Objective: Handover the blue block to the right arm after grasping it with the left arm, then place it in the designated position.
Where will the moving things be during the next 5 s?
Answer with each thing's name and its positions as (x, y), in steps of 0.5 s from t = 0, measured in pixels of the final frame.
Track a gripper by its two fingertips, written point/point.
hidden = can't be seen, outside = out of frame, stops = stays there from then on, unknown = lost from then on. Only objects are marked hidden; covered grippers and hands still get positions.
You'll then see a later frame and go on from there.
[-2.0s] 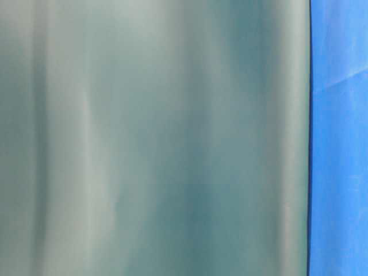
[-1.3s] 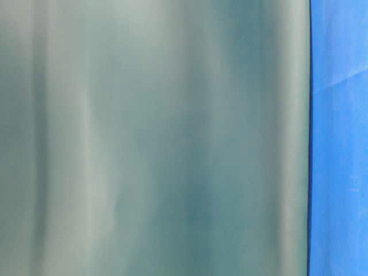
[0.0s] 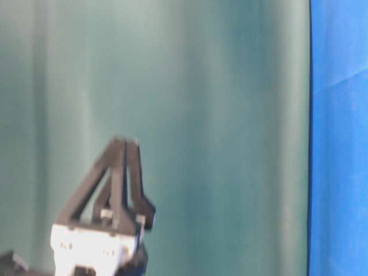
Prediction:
left gripper: (120, 137)/(133, 141) (139, 72)/(149, 88) (177, 48)/(180, 66) (228, 53)/(223, 67) (248, 54)/(239, 67) (247, 52)/(238, 66) (258, 52)/(247, 67) (324, 52)/(309, 67) (367, 55)/(365, 69) (367, 58)/(366, 70) (367, 62)/(367, 71)

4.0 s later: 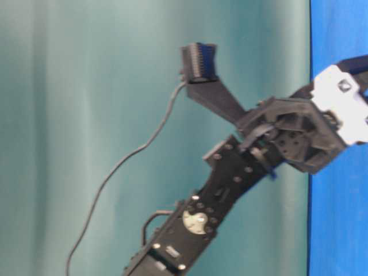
blue block: hidden hidden hidden hidden (346, 73) (290, 81) (233, 89) (199, 94) (186, 101) (152, 121) (121, 143)
left gripper: (367, 55)/(365, 69) (367, 58)/(366, 70) (367, 62)/(367, 71) (367, 64)/(367, 70) (358, 62)/(355, 66) (305, 68)/(301, 73) (253, 75)/(246, 81) (220, 79)/(213, 86) (205, 86)/(200, 93) (166, 102)/(166, 112) (130, 123)/(135, 133)

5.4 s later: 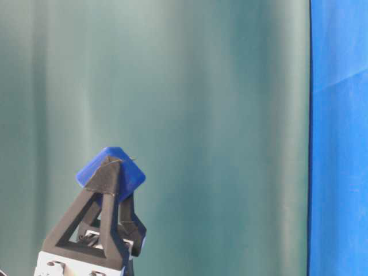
right gripper: outside outside outside outside outside outside outside outside outside (61, 29)/(133, 14) (64, 86)/(135, 69)

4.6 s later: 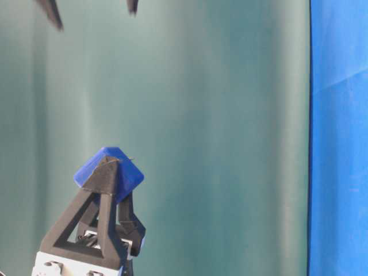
blue block: (109, 178) (107, 178) (105, 178) (102, 177) (98, 176) (99, 175) (99, 172) (94, 146) (87, 87) (91, 67) (95, 63)
left gripper: (113, 158)/(125, 164) (112, 158)/(124, 164) (111, 158)/(123, 164) (109, 158)/(122, 164) (108, 158)/(121, 163) (108, 160)/(125, 163) (107, 161)/(126, 163) (106, 168)/(125, 167) (103, 180)/(123, 175) stops
right gripper: (61, 29)/(133, 14) (64, 97)/(135, 80) (68, 165)/(137, 145) (72, 204)/(136, 185) (78, 200)/(131, 187) (80, 198)/(132, 185) (80, 195)/(132, 182) (76, 170)/(126, 157) (68, 113)/(118, 100) (77, 92)/(118, 78) (90, 83)/(103, 74)

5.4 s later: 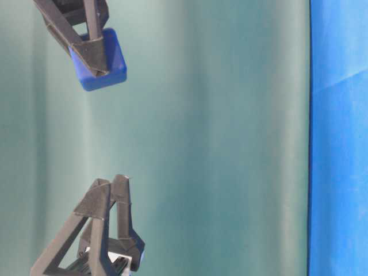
blue block: (98, 60) (104, 58) (105, 58) (117, 52) (158, 27) (170, 16) (178, 9) (178, 9) (223, 28) (318, 61) (367, 90)
right gripper: (101, 75)/(91, 70) (106, 75)/(96, 69) (108, 74)/(98, 69) (123, 68)/(110, 64) (171, 40)/(154, 42) (184, 26)/(165, 32) (193, 17)/(173, 25) (193, 17)/(173, 25) (242, 38)/(218, 47) (340, 71)/(314, 80) (367, 100)/(367, 104)

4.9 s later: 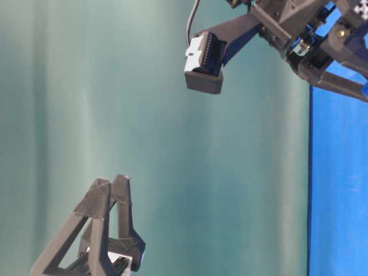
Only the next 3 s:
right gripper: (367, 101)/(367, 105) (367, 99)/(367, 102) (367, 103)/(367, 105) (353, 100)/(333, 106) (230, 76)/(219, 83) (160, 59)/(154, 63) (129, 49)/(125, 52)

